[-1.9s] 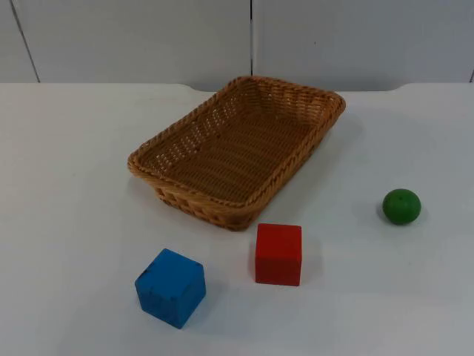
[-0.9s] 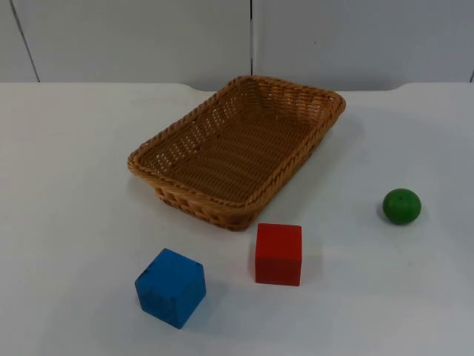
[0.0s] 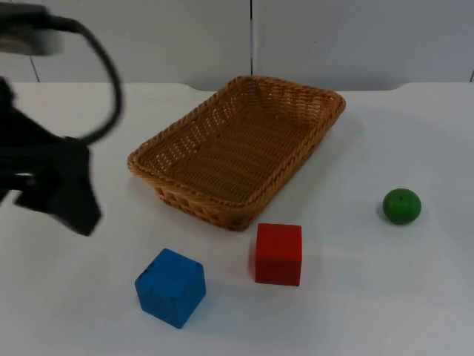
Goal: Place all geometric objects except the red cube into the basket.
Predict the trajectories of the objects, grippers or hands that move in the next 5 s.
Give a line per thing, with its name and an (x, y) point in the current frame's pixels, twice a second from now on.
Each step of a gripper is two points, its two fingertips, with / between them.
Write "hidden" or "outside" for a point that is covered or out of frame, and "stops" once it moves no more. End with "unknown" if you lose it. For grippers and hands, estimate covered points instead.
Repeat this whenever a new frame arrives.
blue cube: (170, 288) (170, 288) (170, 288) (170, 288) (165, 278) (189, 147) (204, 135) (209, 147) (212, 157) stops
robot's left gripper: (2, 205)/(74, 223) (102, 239)/(158, 266) (132, 253)/(188, 275) (149, 279)/(201, 305) (155, 286)/(188, 302) (177, 134)/(210, 148) (197, 118)/(225, 130) (200, 150)/(233, 165) (185, 82)/(236, 100) (123, 61)/(188, 79) (79, 165)/(144, 190)

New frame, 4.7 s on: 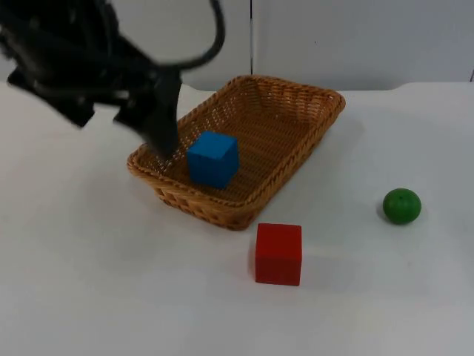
green ball: (401, 206) (401, 206) (401, 206) (401, 206) (401, 206) (401, 206) (401, 200) (381, 140) (326, 63) (283, 113) (278, 137)
robot's left gripper: (97, 121)/(162, 143) (51, 159)/(120, 176) outside outside outside stops
robot's right gripper: outside outside outside outside (473, 146)/outside (371, 167)/(423, 148) (363, 216)/(404, 200) (377, 103)/(403, 95) (283, 52)/(307, 44) (261, 117)/(282, 108) (244, 74)/(292, 59)

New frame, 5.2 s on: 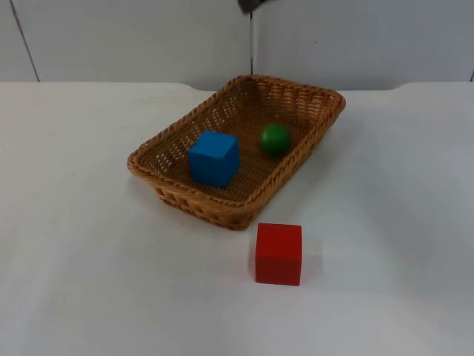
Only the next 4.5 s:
green ball: (276, 140) (274, 148) (272, 155) stops
robot's right gripper: (252, 0)/outside outside outside outside outside outside outside outside outside outside

